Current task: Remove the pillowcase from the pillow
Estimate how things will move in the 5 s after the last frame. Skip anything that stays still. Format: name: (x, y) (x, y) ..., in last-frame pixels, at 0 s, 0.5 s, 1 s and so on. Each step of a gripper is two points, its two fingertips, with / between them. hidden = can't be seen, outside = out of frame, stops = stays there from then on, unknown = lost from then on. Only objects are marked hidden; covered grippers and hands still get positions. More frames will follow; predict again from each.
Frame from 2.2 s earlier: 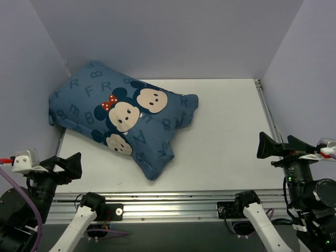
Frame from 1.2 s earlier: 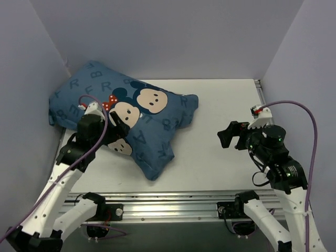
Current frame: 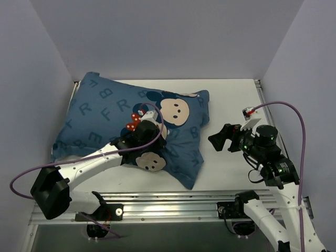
blue cartoon pillowcase: (136, 126) (139, 128) (139, 128) (145, 118) (145, 117) (145, 117) (146, 114) (138, 112) (127, 111) (133, 108) (140, 104)
robot's left gripper: (165, 142)/(166, 142) (134, 145)/(150, 139) (115, 156)/(127, 145) (122, 133)/(133, 124) (117, 139)/(125, 129) (122, 137)/(128, 128) (130, 130)/(134, 123) (130, 118)/(130, 118) (111, 100)/(112, 100) (122, 91)/(122, 91) (129, 73)/(143, 68)
robot's right gripper: (209, 138)/(225, 135) (197, 137)/(212, 136) (175, 150)/(190, 146) (165, 155)/(179, 151) (155, 149)/(170, 143) (157, 143)/(171, 135) (160, 142)/(174, 135) (165, 141)/(180, 134) (178, 121)/(196, 115) (195, 115)/(215, 111) (193, 117)/(214, 115)

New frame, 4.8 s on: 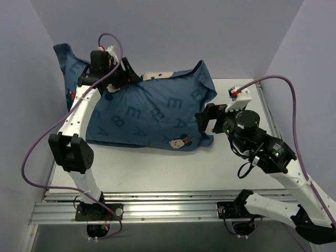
blue cartoon pillowcase: (138, 107) (145, 98) (147, 95) (147, 95) (168, 109) (179, 117) (180, 117) (187, 119) (206, 121) stops
robot's left gripper: (129, 83)/(140, 78) (121, 66)/(137, 61) (99, 133)/(117, 128) (95, 134)/(113, 129) (95, 134)/(113, 129) (97, 133)/(115, 128) (107, 92)/(123, 88) (134, 109)/(148, 105) (159, 110)/(173, 106) (148, 109)/(163, 105) (154, 138)/(169, 134)
robot's right gripper: (197, 115)/(218, 112) (190, 117)/(210, 117) (182, 116)/(199, 119) (188, 116)/(198, 119) (233, 107)/(234, 108) (205, 99)/(219, 109) (201, 114)/(211, 126) (211, 111)/(221, 123) (221, 108)/(235, 117) (179, 118)/(198, 114) (185, 125)/(201, 121)

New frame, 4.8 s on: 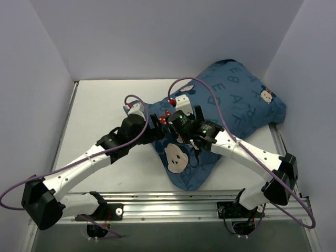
blue cartoon pillowcase: (208, 121) (208, 121) (208, 121) (208, 121) (207, 121) (204, 122) (204, 122) (203, 119) (202, 121) (201, 124) (201, 125)
robot's left gripper: (152, 135)/(167, 131) (158, 137)/(173, 133) (166, 130)/(181, 124) (171, 128)/(187, 122) (175, 129)/(175, 129) (158, 146)/(158, 146) (163, 146)/(163, 146) (154, 137)/(154, 137) (144, 152)/(144, 152) (140, 143)/(154, 138) (142, 112)/(155, 110)
robot's right gripper: (179, 128)/(196, 122) (196, 120)/(206, 119) (197, 120)/(197, 120) (196, 121)/(196, 121) (196, 121)/(196, 121) (195, 121)/(195, 121) (179, 129)/(189, 126) (210, 115)/(210, 115) (210, 116)/(210, 116) (201, 124)/(201, 124) (199, 125)/(199, 125)

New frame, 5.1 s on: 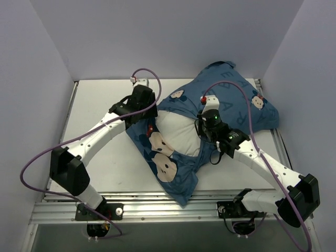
blue cartoon pillowcase: (201, 125) (199, 127) (194, 128) (191, 131) (189, 132) (189, 133) (188, 133) (189, 132) (193, 128) (199, 125) (198, 125)
white pillow: (206, 117) (202, 118) (197, 120) (194, 122) (192, 123) (191, 123) (190, 123) (190, 122) (194, 119) (199, 115) (199, 114)
robot's left gripper: (143, 112)/(155, 111) (141, 121)/(152, 120) (136, 127)/(141, 127) (140, 134)/(140, 134) (139, 138)/(139, 138) (139, 141)/(139, 141) (137, 142)/(137, 142) (139, 140)/(139, 140) (142, 147)/(142, 147) (149, 141)/(160, 135) (143, 140)/(156, 134)
robot's right gripper: (198, 125)/(198, 125) (199, 125)/(199, 125) (197, 125)/(197, 125) (166, 128)/(174, 125) (151, 140)/(155, 138) (146, 142)/(164, 135) (158, 136)/(158, 136) (171, 119)/(171, 119) (174, 117)/(174, 117) (178, 111)/(178, 111) (172, 111)/(172, 111)

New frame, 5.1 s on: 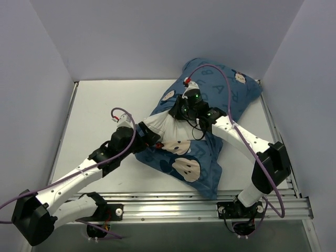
blue cartoon pillowcase: (198, 125) (197, 125) (197, 123) (199, 119) (198, 117) stops
white pillow: (199, 114) (200, 114) (200, 112) (202, 110) (203, 108) (201, 107) stops
robot's left gripper: (146, 142)/(159, 135) (153, 135)/(166, 129) (161, 128)/(162, 128) (160, 124)/(160, 124) (157, 116)/(157, 116) (147, 110)/(148, 110) (142, 113)/(149, 107) (125, 102)/(138, 93) (145, 147)/(158, 139) (146, 155)/(158, 147) (157, 154)/(159, 152)
robot's right gripper: (170, 112)/(170, 112) (168, 113)/(168, 113) (171, 121)/(176, 120) (165, 141)/(171, 138) (160, 157)/(160, 157) (157, 162)/(157, 162) (149, 161)/(153, 159) (148, 154)/(158, 147) (161, 142)/(175, 136) (161, 143)/(176, 137) (166, 139)/(168, 138)

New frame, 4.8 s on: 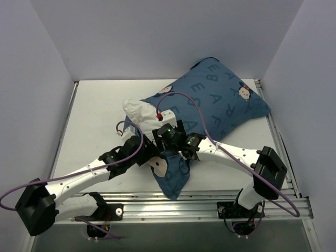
blue cartoon pillowcase: (197, 117) (198, 114) (201, 111) (204, 109) (204, 111) (204, 111) (204, 111) (204, 110) (203, 108) (203, 106) (205, 105)
white pillow: (200, 108) (199, 106) (201, 104) (203, 104) (203, 106) (203, 106) (203, 106) (203, 106) (201, 103) (200, 100) (201, 98)
robot's left gripper: (150, 156)/(160, 149) (159, 154)/(159, 154) (173, 147)/(173, 147) (175, 161)/(175, 161) (170, 163)/(170, 163) (168, 162)/(168, 162) (166, 163)/(166, 163) (164, 162)/(164, 162) (168, 151)/(168, 151) (165, 147)/(165, 147) (171, 137)/(171, 137)
robot's right gripper: (161, 142)/(175, 137) (163, 132)/(163, 132) (169, 114)/(169, 114) (176, 87)/(176, 87) (167, 124)/(172, 123) (165, 148)/(177, 144) (169, 153)/(187, 147) (178, 146)/(178, 146) (166, 137)/(167, 137) (162, 125)/(163, 125) (165, 106)/(166, 106)

